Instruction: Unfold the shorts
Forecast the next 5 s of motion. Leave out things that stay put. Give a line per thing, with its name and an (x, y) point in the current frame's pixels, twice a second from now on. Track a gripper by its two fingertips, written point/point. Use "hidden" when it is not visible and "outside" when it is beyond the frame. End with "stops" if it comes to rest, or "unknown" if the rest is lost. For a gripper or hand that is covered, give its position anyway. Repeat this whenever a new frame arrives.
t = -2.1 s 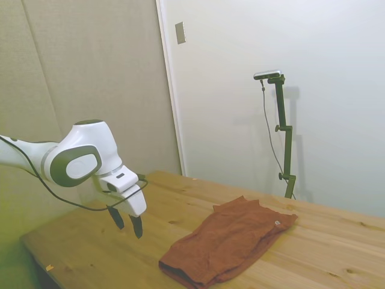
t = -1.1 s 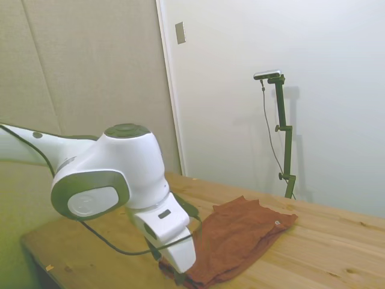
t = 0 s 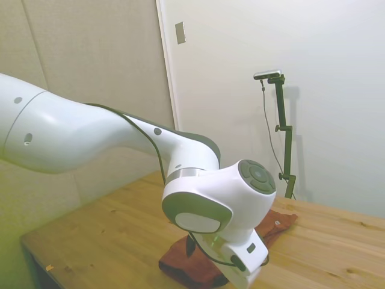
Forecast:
rust-orange shorts: (226, 241) (226, 241) (225, 241) (225, 241) (224, 241) (220, 241) (217, 240) (214, 240) stops
gripper: (212, 285)/(190, 258) (207, 285)/(186, 259) (206, 286)/(189, 265) (201, 282)/(193, 272) (197, 275)/(197, 274) (179, 230)/(179, 230) (146, 209)/(146, 209) (138, 214)/(137, 214) (156, 209)/(146, 205) (233, 239)/(216, 222) (256, 254)/(244, 231)

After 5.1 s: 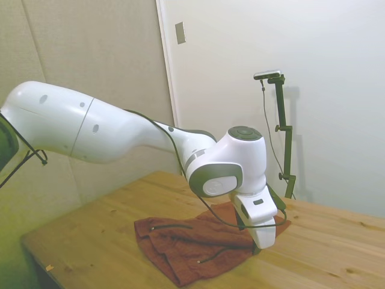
rust-orange shorts: (212, 240) (212, 240) (212, 240) (212, 240) (212, 239) (212, 239) (210, 236) (208, 233) (206, 230) stops
gripper: (256, 253)/(244, 230) (257, 255)/(244, 233) (253, 249)/(245, 237) (247, 246)/(245, 242) (242, 232)/(242, 232) (220, 201)/(220, 201) (209, 186)/(209, 186) (194, 183)/(194, 183) (186, 182)/(186, 182) (194, 180)/(190, 178) (193, 178)/(184, 175)

